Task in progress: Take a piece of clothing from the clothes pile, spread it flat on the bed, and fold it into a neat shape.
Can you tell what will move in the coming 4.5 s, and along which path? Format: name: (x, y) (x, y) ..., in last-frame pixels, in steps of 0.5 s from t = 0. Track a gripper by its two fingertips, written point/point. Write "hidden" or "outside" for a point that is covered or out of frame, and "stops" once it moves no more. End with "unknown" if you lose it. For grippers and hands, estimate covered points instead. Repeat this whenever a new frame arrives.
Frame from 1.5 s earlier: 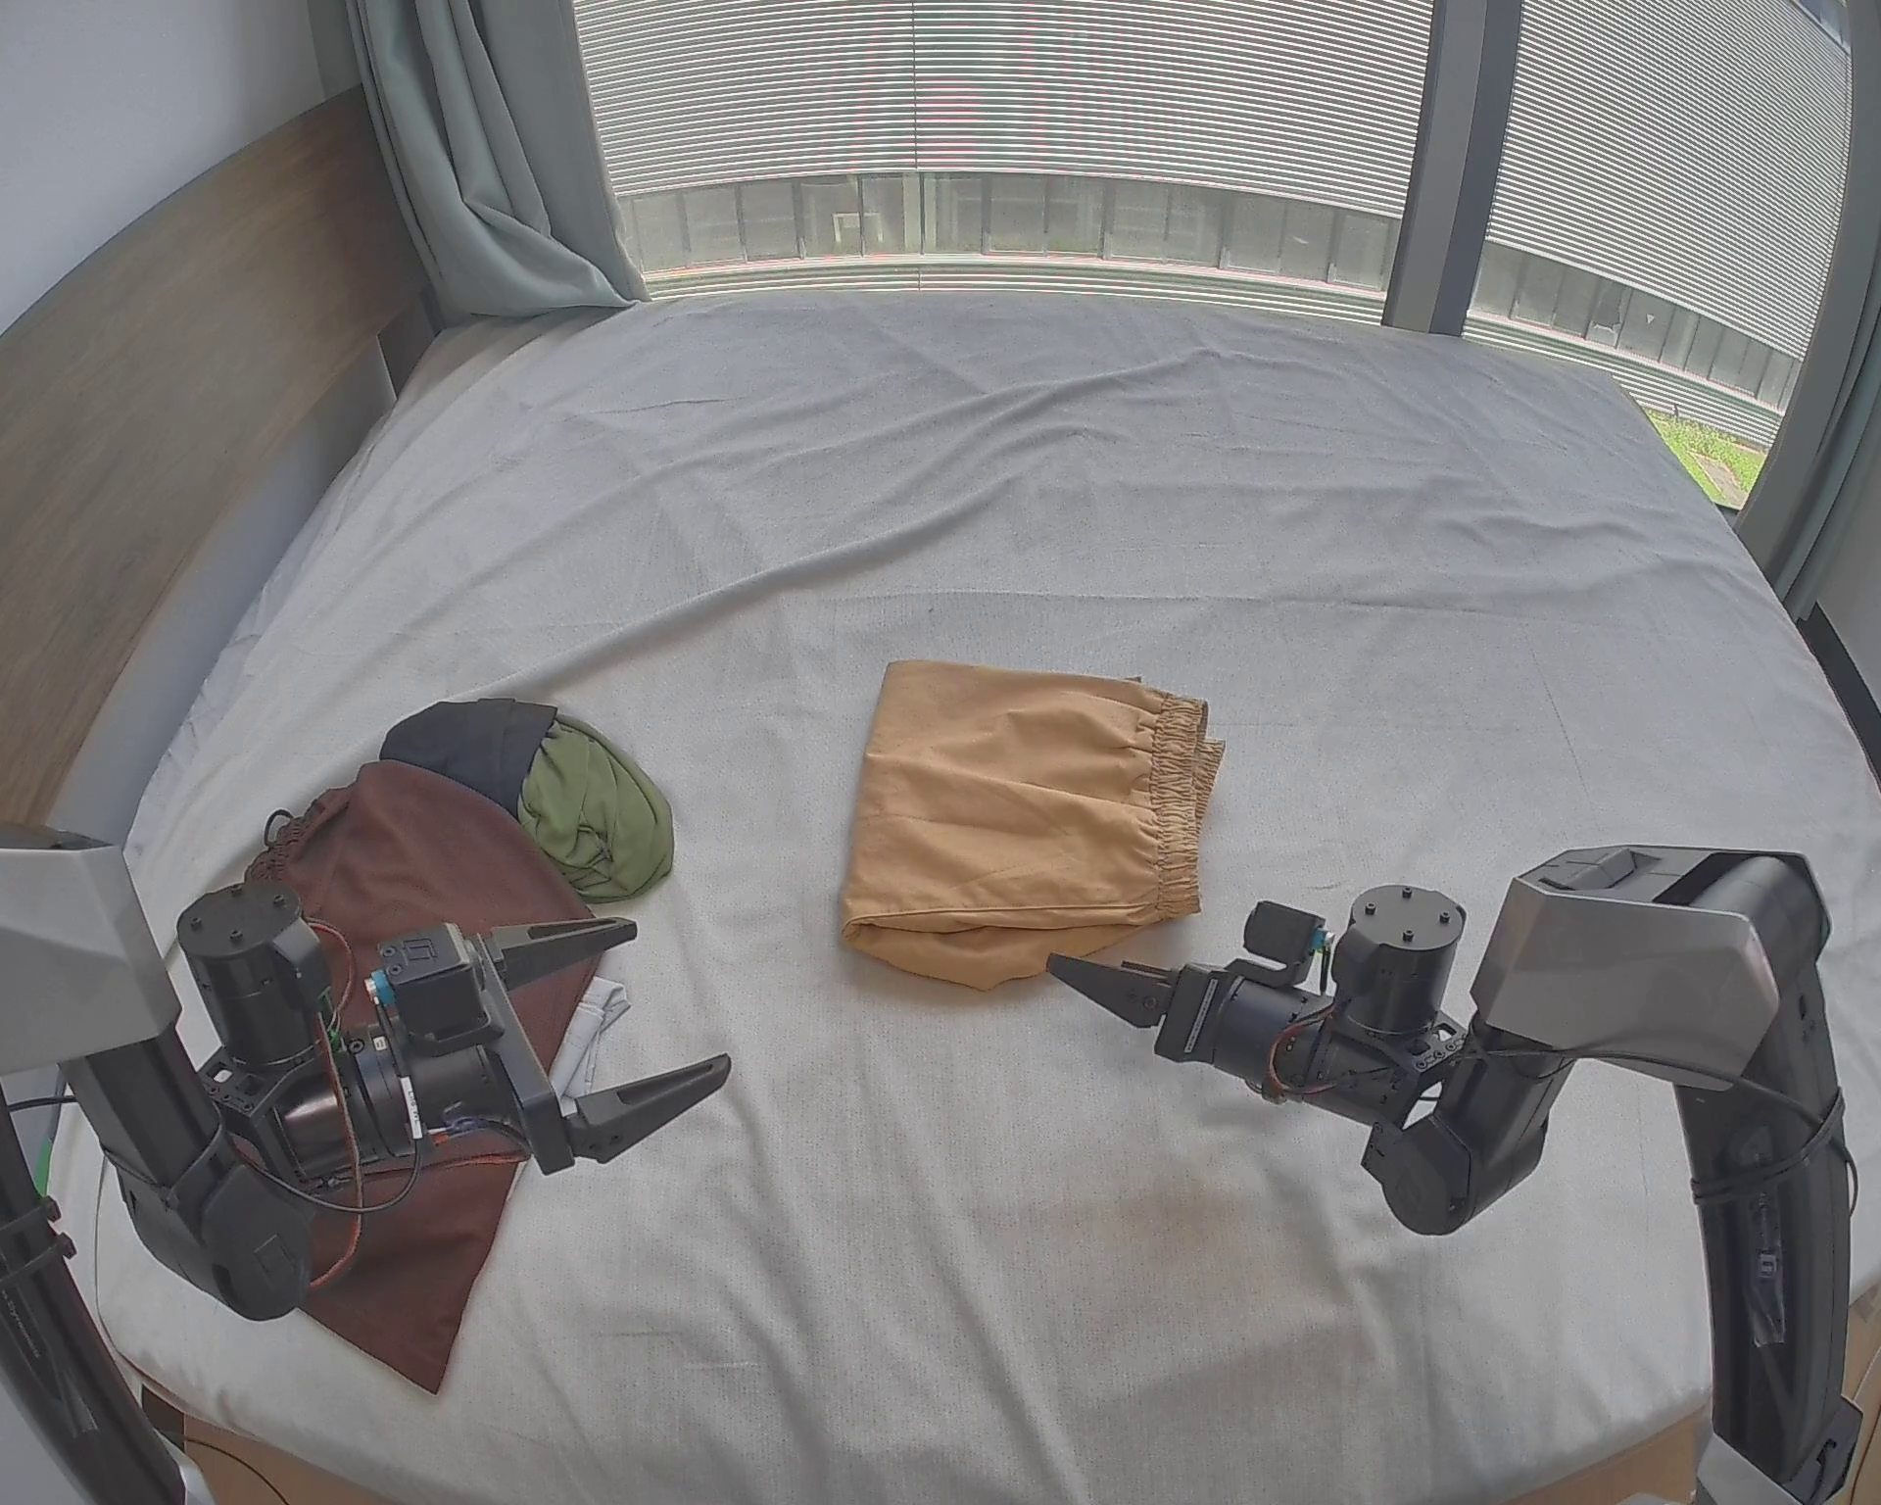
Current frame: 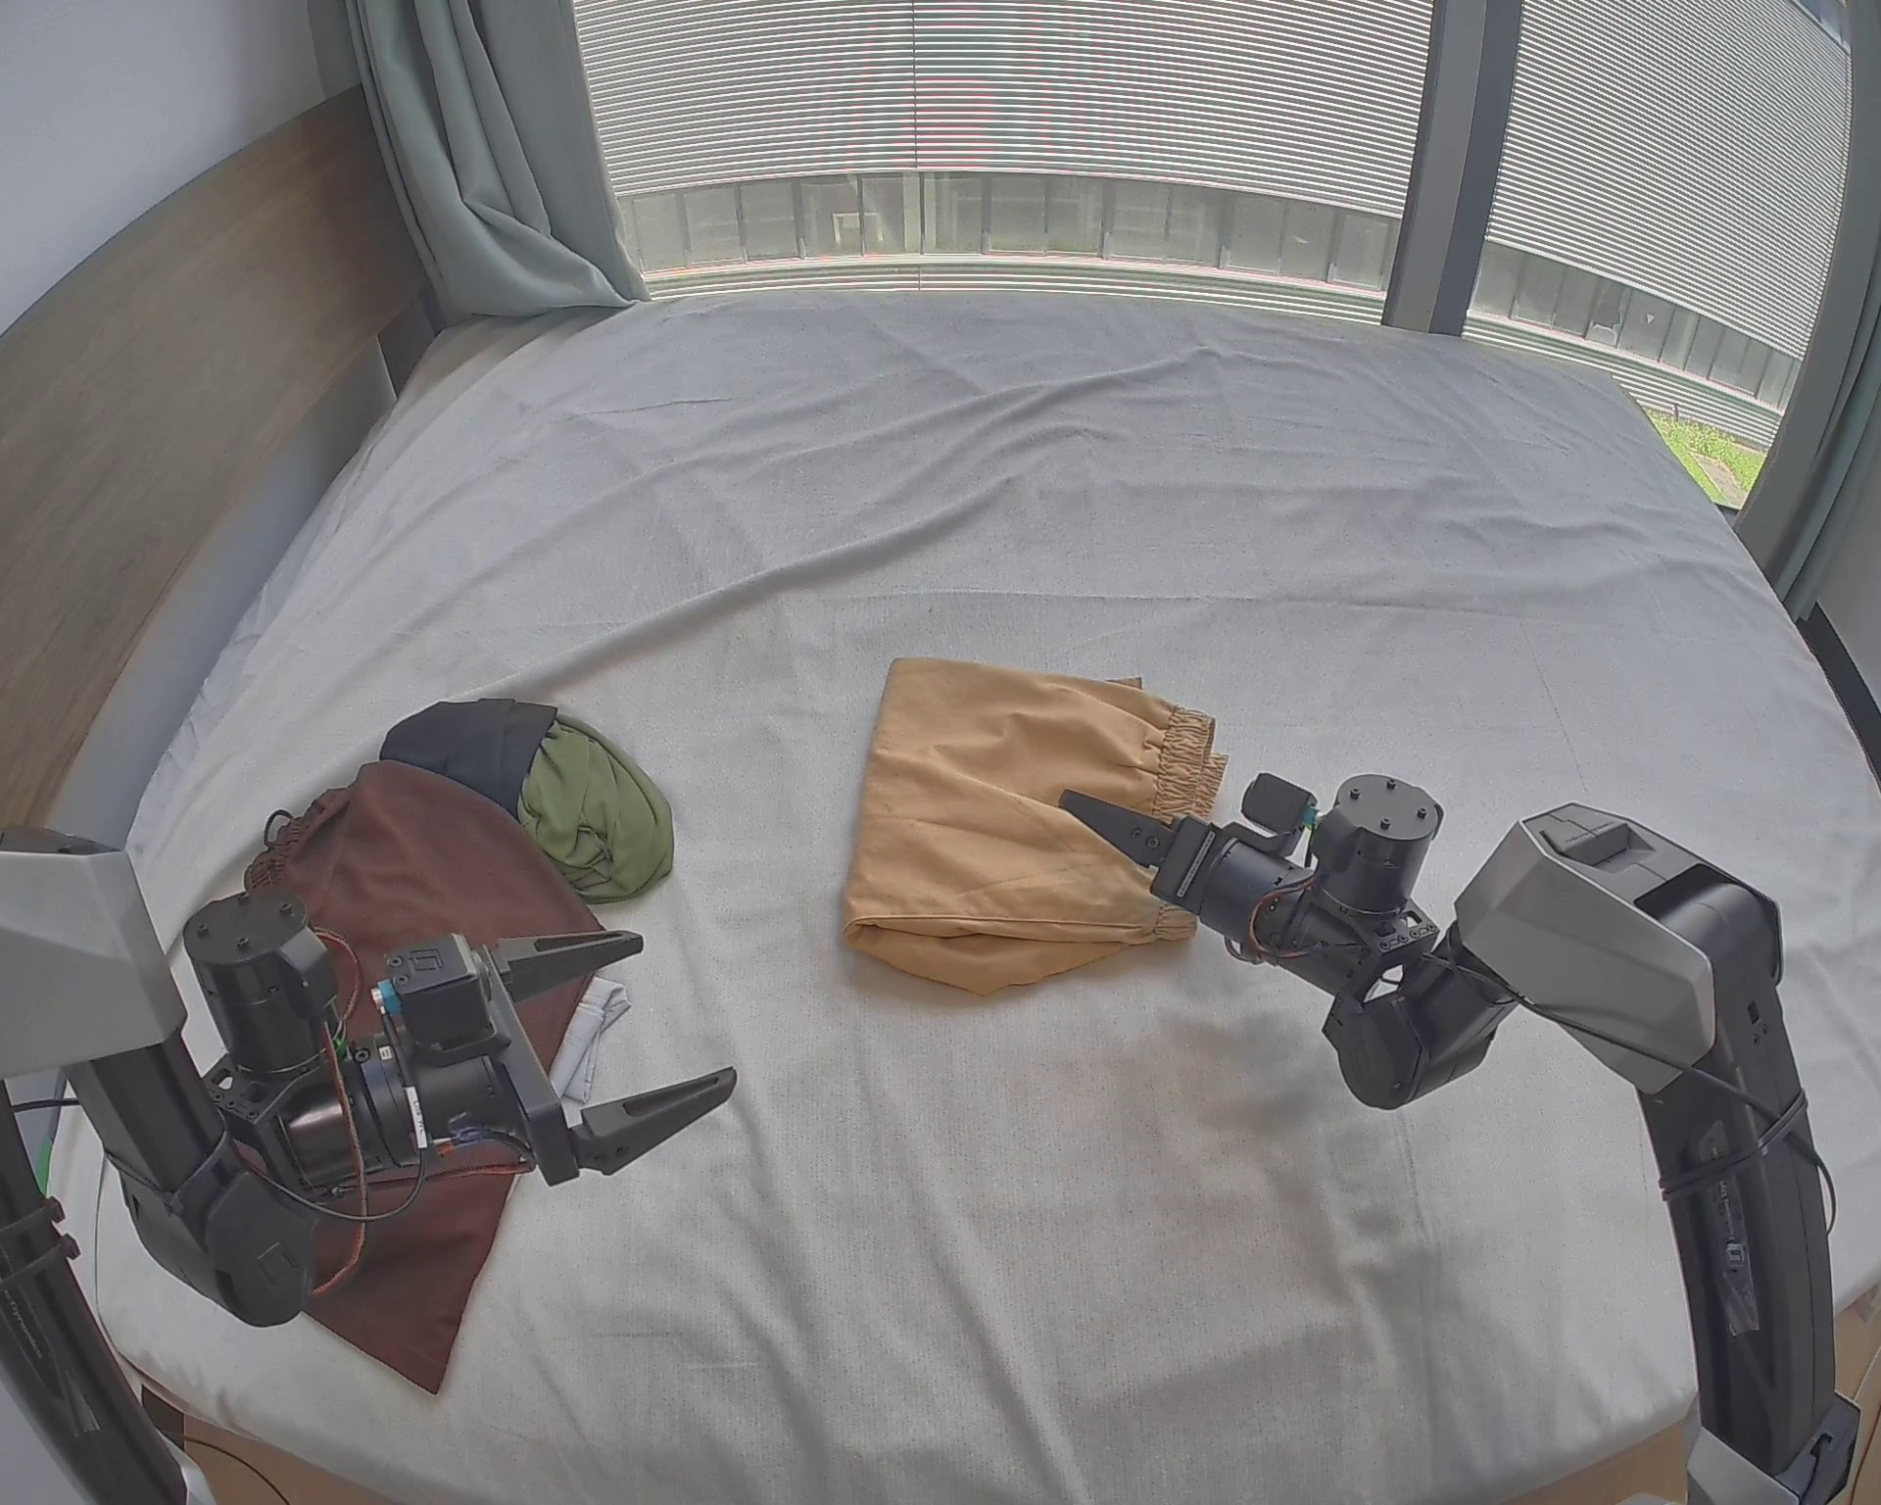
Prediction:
robot's left gripper: (641, 948)/(729, 1079) (646, 946)/(734, 1081) (658, 962)/(749, 1134) (645, 978)/(733, 1290) (390, 1013)/(485, 1365) (184, 1115)/(302, 1367) (117, 1214)/(261, 1437) (80, 1229)/(221, 1351) (59, 1239)/(189, 1311) (91, 1264)/(226, 1343)
robot's right gripper: (1069, 794)/(1126, 823) (1104, 722)/(1166, 749) (1295, 701)/(1361, 691) (1625, 837)/(1646, 747) (1816, 1129)/(1829, 982) (1783, 1290)/(1865, 1153) (1799, 1250)/outside (1778, 1258)/(1879, 1168) (1789, 1244)/outside (1775, 1256)/(1875, 1187)

